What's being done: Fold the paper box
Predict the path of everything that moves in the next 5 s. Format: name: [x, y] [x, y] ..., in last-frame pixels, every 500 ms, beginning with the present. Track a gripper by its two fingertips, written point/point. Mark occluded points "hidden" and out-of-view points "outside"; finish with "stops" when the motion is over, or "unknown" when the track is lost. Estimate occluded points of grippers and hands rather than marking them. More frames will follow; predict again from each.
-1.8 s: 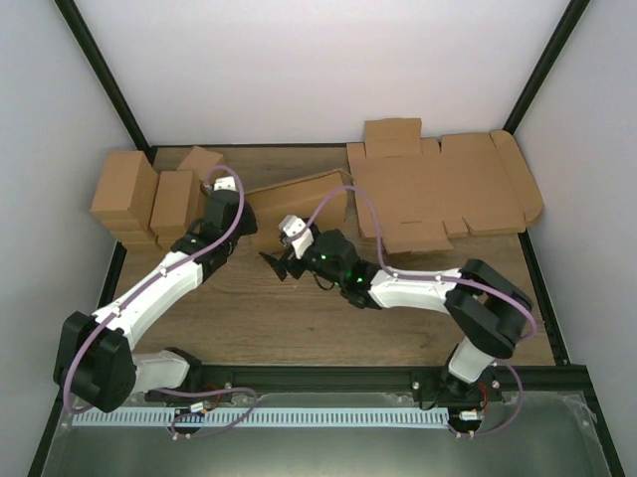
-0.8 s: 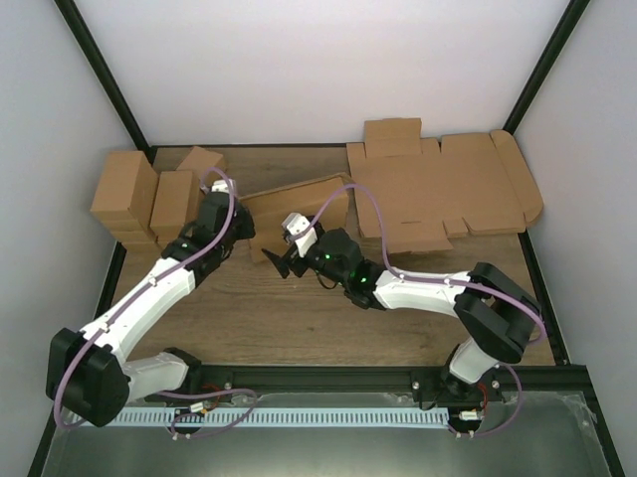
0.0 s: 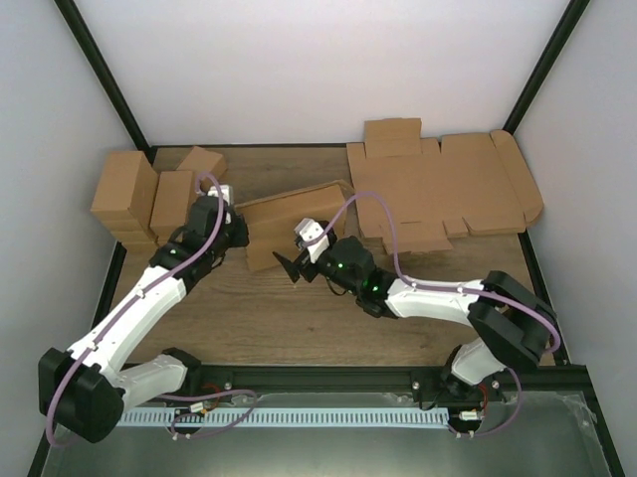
brown cardboard box: [294, 226] [296, 237] [290, 241] stops
robot's left gripper: [238, 218]/[239, 218] [239, 225]/[239, 225] [232, 230]/[232, 230] [231, 231]/[231, 231] [236, 236]/[237, 236] [236, 238]/[236, 238] [237, 237]/[237, 237] [238, 238]/[238, 238] [237, 237]/[237, 237] stops
robot's right gripper: [274, 253]/[301, 223] [274, 251]/[300, 221] [257, 247]/[282, 216] [259, 251]/[283, 219] [278, 248]/[305, 217] [253, 246]/[276, 213] [270, 244]/[295, 210] [337, 213]/[370, 194] [325, 233]/[354, 211] [279, 249]/[302, 215] [255, 249]/[275, 215]

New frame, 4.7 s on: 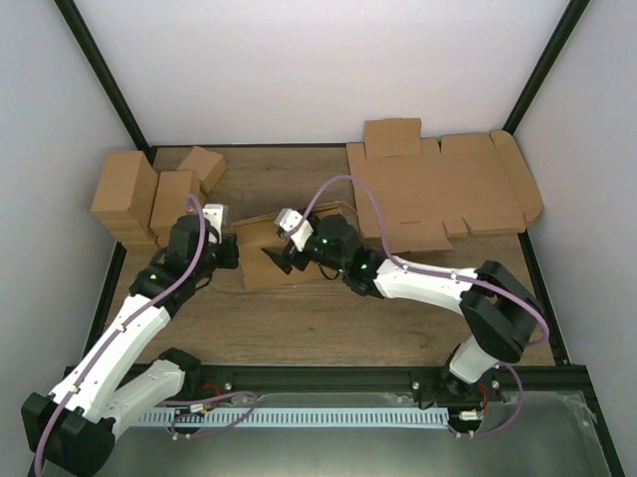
robot's left gripper: [235, 236]/[235, 236] [231, 236]/[231, 236] [232, 236]/[232, 236] [237, 237]/[237, 237] [237, 237]/[237, 237] [237, 237]/[237, 237] [236, 236]/[237, 236] [234, 241]/[238, 241] [225, 241]/[243, 240] [230, 247]/[252, 244] [239, 247]/[254, 245]
robot's right gripper: [263, 250]/[284, 215] [249, 247]/[269, 212] [258, 250]/[279, 216] [320, 227]/[351, 201] [358, 217]/[379, 205] [353, 225]/[365, 217] [346, 212]/[348, 211] [344, 220]/[346, 219] [343, 229]/[349, 226] [346, 233]/[352, 231] [353, 235]/[353, 235]

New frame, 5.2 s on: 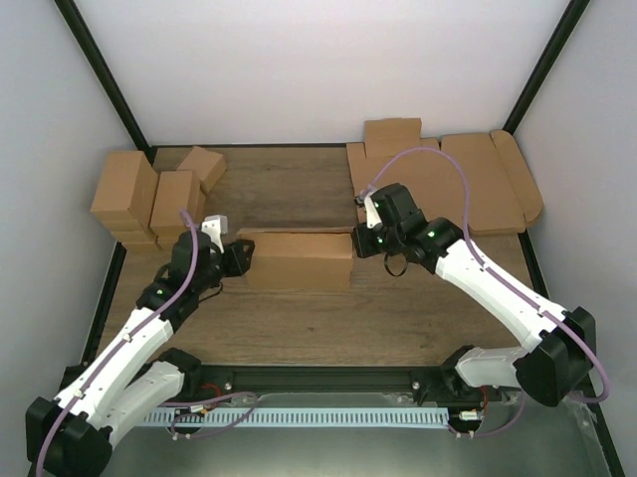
robot's left gripper: [239, 246]/[253, 244] [236, 245]/[254, 243] [213, 231]/[249, 230] [253, 204]/[282, 230] [313, 221]/[327, 249] [315, 224]/[330, 256] [312, 227]/[327, 261] [313, 222]/[329, 256] [316, 214]/[337, 245] stops

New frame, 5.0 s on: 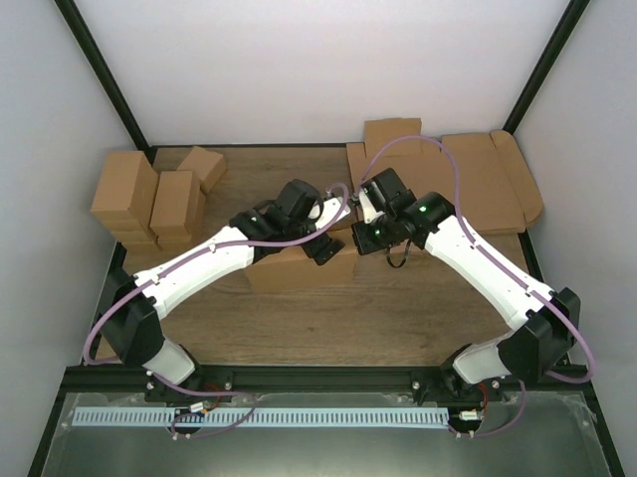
robot's left gripper: [320, 214]/[342, 245] [320, 213]/[342, 244] [320, 213]/[342, 244] [319, 212]/[341, 242] [319, 211]/[342, 242] [320, 210]/[343, 241] [319, 210]/[342, 241] [319, 210]/[343, 240] [318, 209]/[341, 239] [253, 171]/[293, 183] [210, 206]/[230, 200]

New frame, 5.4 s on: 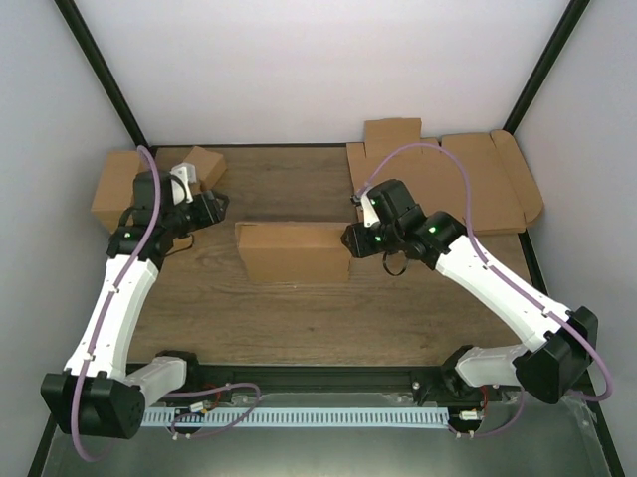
robot's left gripper: [208, 205]/[226, 198] [200, 202]/[208, 198] [224, 198]/[224, 198] [236, 214]/[237, 214] [239, 225]/[240, 225] [234, 215]/[237, 213] [242, 215]/[244, 213] [244, 217]/[244, 217] [247, 225]/[247, 225] [251, 238]/[251, 238] [250, 234]/[250, 234]
robot's right gripper: [343, 240]/[357, 236] [350, 219]/[362, 216] [337, 205]/[337, 205] [331, 226]/[331, 226] [334, 238]/[334, 238] [332, 217]/[334, 217] [323, 209]/[326, 209] [317, 216]/[317, 216] stops

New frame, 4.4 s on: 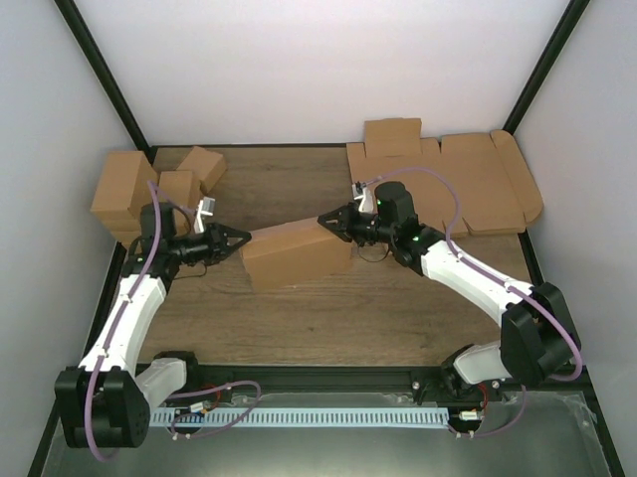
robot's right gripper: [320, 219]/[320, 219] [320, 220]/[320, 220] [328, 196]/[328, 196] [329, 215]/[329, 215] [333, 216]/[333, 216] [334, 214]/[334, 214] [335, 219]/[335, 219] [337, 204]/[337, 204] [338, 221]/[338, 221] [337, 227]/[337, 227] [336, 218]/[336, 218]

